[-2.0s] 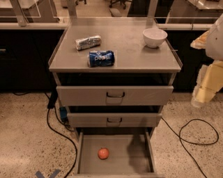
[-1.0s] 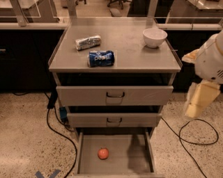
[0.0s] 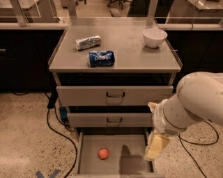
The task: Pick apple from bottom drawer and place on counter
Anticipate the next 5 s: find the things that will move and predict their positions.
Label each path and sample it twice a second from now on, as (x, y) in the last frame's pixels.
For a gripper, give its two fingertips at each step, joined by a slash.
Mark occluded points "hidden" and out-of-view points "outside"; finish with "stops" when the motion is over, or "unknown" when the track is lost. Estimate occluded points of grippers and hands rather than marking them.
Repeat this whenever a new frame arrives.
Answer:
robot gripper with yellow fingers: (148, 104)/(148, 159) (143, 107)/(143, 161) (135, 111)/(135, 162) (129, 112)/(130, 158) (128, 114)/(128, 158) (128, 120)/(128, 163) (127, 122)/(126, 164) (123, 122)/(124, 162) (118, 123)/(121, 160) (116, 129)/(119, 164) (113, 132)/(116, 166)

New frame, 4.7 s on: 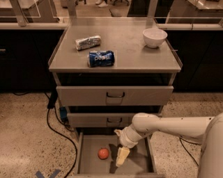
robot gripper with yellow fingers: (115, 131)/(118, 165) (111, 132)/(114, 167) (108, 134)/(111, 168) (104, 136)/(107, 169) (102, 138)/(103, 170) (103, 140)/(104, 172) (104, 142)/(105, 173) (104, 144)/(104, 175) (101, 144)/(102, 173) (99, 142)/(101, 169) (100, 141)/(102, 168)

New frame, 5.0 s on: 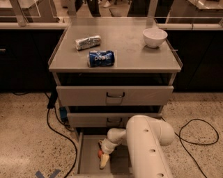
red apple: (103, 153) (103, 153) (103, 154) (104, 154) (105, 154) (105, 154) (106, 154) (107, 154) (111, 152) (114, 153) (116, 152)
robot gripper with yellow fingers: (100, 141)/(102, 168) (99, 142)/(101, 167) (98, 147)/(100, 164) (98, 151)/(99, 160) (98, 151)/(99, 160) (98, 152)/(99, 160) (98, 152)/(99, 160) (98, 149)/(99, 162) (100, 141)/(102, 169) (101, 141)/(103, 169) (105, 139)/(106, 167)

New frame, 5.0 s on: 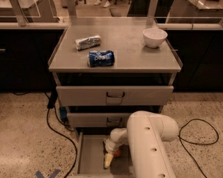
robot gripper with yellow fingers: (105, 139)/(106, 167) (109, 137)/(110, 165) (113, 137)/(114, 165) (115, 138)/(117, 166) (115, 141)/(116, 168) (112, 142)/(114, 170) (110, 146)/(112, 167) (109, 149)/(110, 164) (109, 149)/(110, 163) (109, 149)/(110, 163) (110, 148)/(111, 161)

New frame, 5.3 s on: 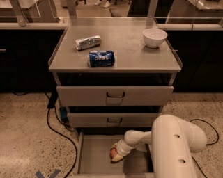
red apple: (116, 153) (117, 152) (117, 152) (121, 147) (129, 141) (134, 136) (133, 134) (133, 124) (135, 114) (135, 113) (136, 106)
robot gripper with yellow fingers: (112, 147)/(112, 160) (113, 146)/(113, 160) (113, 145)/(114, 160) (117, 140)/(118, 155) (124, 134)/(125, 149) (129, 129)/(130, 144) (128, 127)/(130, 143) (128, 117)/(129, 134) (129, 106)/(131, 124) (129, 105)/(131, 123) (130, 98)/(132, 116)

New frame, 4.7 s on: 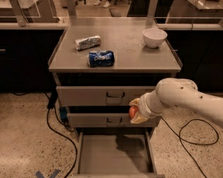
red apple: (136, 112) (136, 103) (135, 89) (133, 77) (132, 73) (130, 62) (128, 51) (128, 45) (129, 47) (130, 52) (131, 55)
robot gripper with yellow fingers: (130, 104)/(131, 122) (130, 95)/(132, 113) (128, 81)/(131, 101) (125, 68)/(129, 90) (124, 62)/(128, 85) (122, 53)/(127, 74) (120, 43)/(126, 63) (119, 37)/(125, 56) (121, 39)/(126, 57) (122, 44)/(126, 62) (124, 47)/(128, 65)

